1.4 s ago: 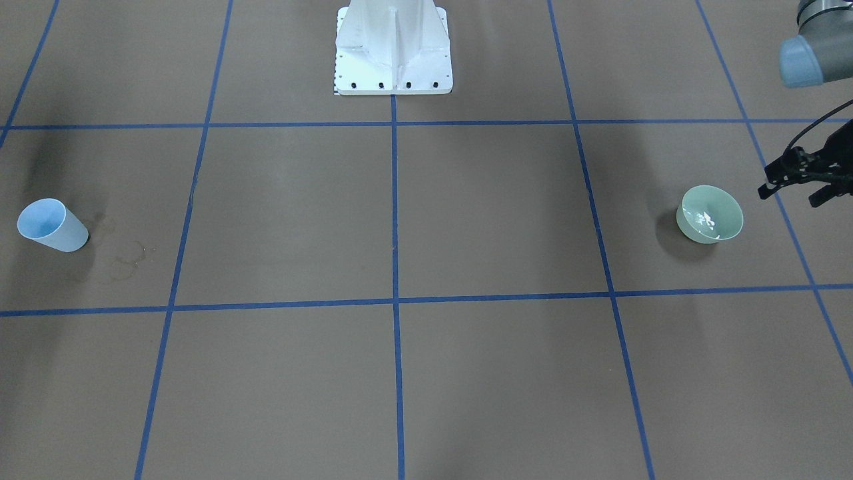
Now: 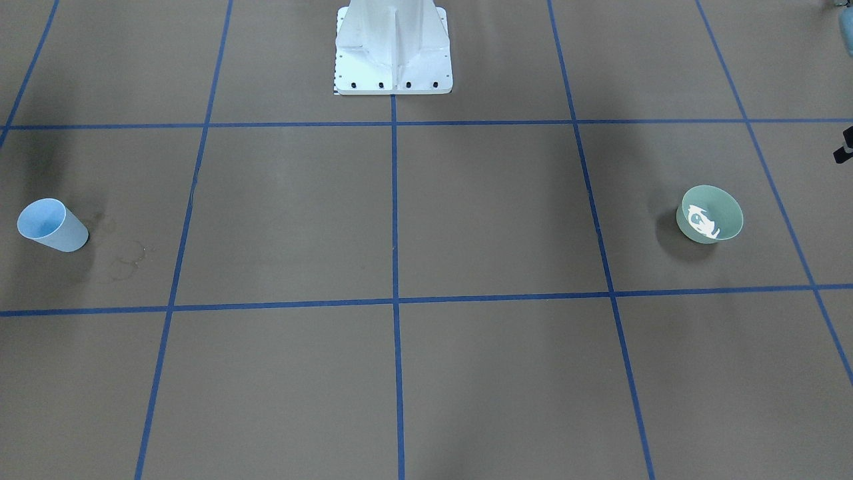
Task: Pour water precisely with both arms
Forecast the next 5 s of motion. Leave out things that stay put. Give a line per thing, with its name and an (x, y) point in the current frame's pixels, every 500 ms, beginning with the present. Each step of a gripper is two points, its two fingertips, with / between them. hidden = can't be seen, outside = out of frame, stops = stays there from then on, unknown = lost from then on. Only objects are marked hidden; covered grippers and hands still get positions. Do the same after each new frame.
robot's left gripper: outside/(838, 161) outside/(836, 155) outside/(840, 159) outside stops

